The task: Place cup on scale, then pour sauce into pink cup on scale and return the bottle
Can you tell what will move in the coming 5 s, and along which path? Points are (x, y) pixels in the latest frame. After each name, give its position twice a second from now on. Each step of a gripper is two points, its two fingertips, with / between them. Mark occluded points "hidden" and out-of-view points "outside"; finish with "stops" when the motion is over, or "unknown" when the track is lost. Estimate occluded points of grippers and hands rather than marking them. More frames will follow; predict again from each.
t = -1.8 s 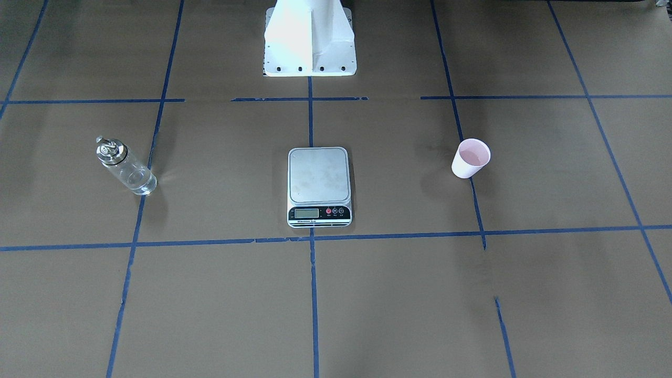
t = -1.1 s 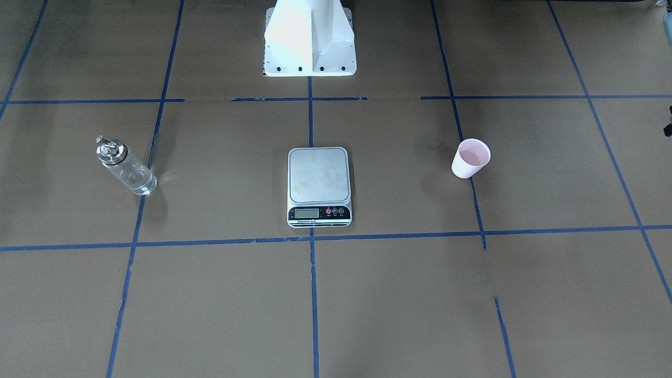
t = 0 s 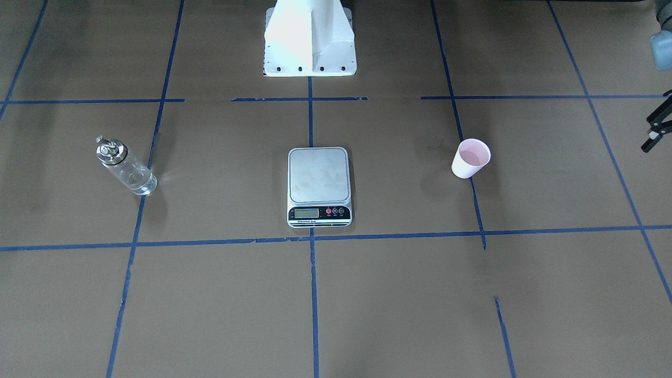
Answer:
pink cup: (470, 159) (470, 159) (470, 159) (470, 159) (470, 159) (470, 158) (469, 158) (459, 156) (430, 154) (330, 159) (318, 160)
robot's left gripper: outside/(637, 148) (597, 168)/(563, 156) (546, 165)/(516, 157) (527, 152)/(500, 150) (499, 149)/(479, 149) (492, 150)/(475, 150) (487, 152)/(478, 152) (477, 147)/(477, 147) (430, 148)/(430, 148) (349, 153)/(348, 153) (334, 154)/(334, 154)

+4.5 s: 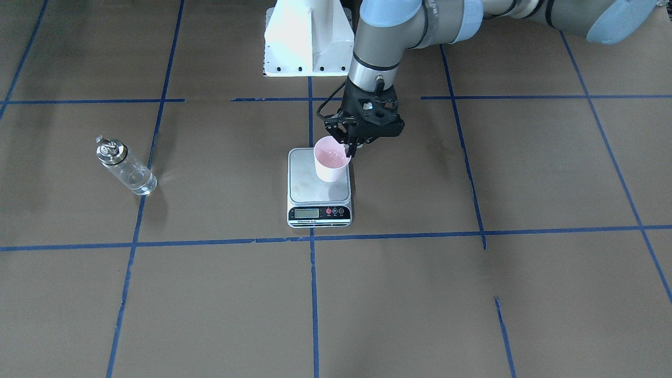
robot's left gripper: (350, 152)/(349, 152) (334, 154)/(334, 154) (336, 153)/(335, 153) (342, 153)/(330, 152) (390, 126)/(349, 119) (523, 131)/(475, 123) outside/(671, 140) outside outside stops
robot's right gripper: outside outside outside outside outside outside (57, 114)/(9, 122) (101, 111)/(54, 117) (104, 104)/(59, 110) (124, 123)/(80, 127) (135, 142)/(93, 145)

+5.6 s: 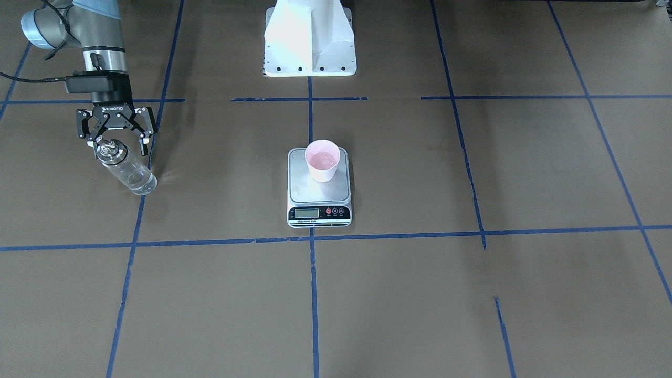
clear glass bottle with metal spout: (127, 167) (127, 167) (127, 167) (126, 167) (125, 167) (128, 163) (152, 170) (191, 187) (211, 183) (225, 179) (235, 175)
robot's right gripper: (146, 156)/(105, 159) (158, 167)/(118, 169) (156, 173)/(117, 175) (155, 174)/(117, 176) (149, 177)/(121, 179) (149, 175)/(121, 177) (164, 178)/(133, 181) (201, 200)/(168, 199) (217, 197)/(188, 194) (224, 189)/(201, 183) (232, 187)/(214, 178)

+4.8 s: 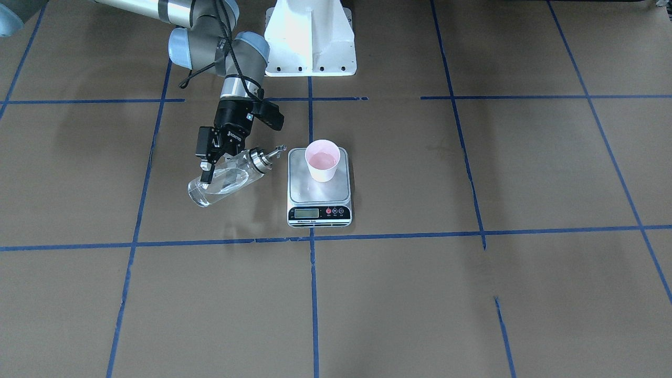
clear glass bottle with metal spout: (231, 176) (239, 174) (247, 171) (249, 169) (251, 167) (252, 166) stops
robot's right gripper: (226, 189)/(206, 182) (236, 185)/(221, 175) (237, 183)/(226, 172) (236, 182)/(228, 168) (236, 181)/(232, 165) (236, 179)/(234, 163) stops

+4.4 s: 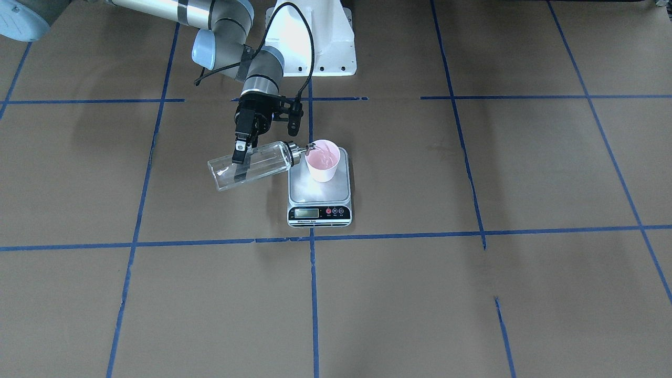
clear glass bottle with metal spout: (255, 165) (255, 164) (256, 163) (256, 162) (258, 156) (260, 150) (262, 145) (208, 166) (160, 184) (153, 177) (145, 170)
robot's right gripper: (240, 178)/(239, 161) (240, 178)/(239, 161) (240, 178)/(239, 161) (243, 176)/(237, 160) (255, 175)/(236, 163) (273, 166)/(244, 163) (274, 165)/(244, 170) (241, 187)/(210, 192) (187, 193)/(157, 196) (147, 187)/(118, 187) (161, 178)/(133, 178)

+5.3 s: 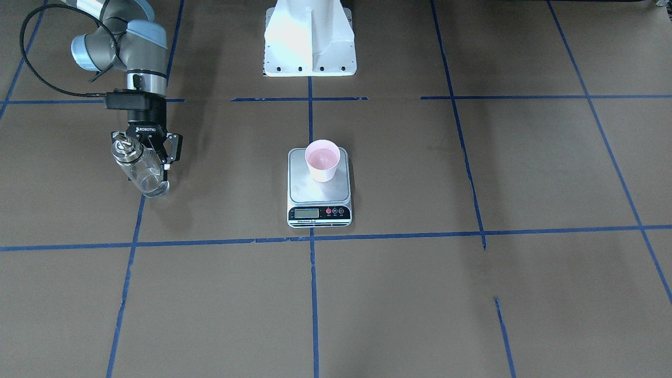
robot's right gripper: (163, 180)/(135, 179) (165, 181)/(137, 180) (165, 181)/(137, 181) (170, 178)/(132, 178) (170, 177)/(131, 176) (172, 167)/(133, 167) (162, 153)/(123, 154) (126, 146)/(87, 147) (86, 167)/(40, 165) (12, 194)/outside outside

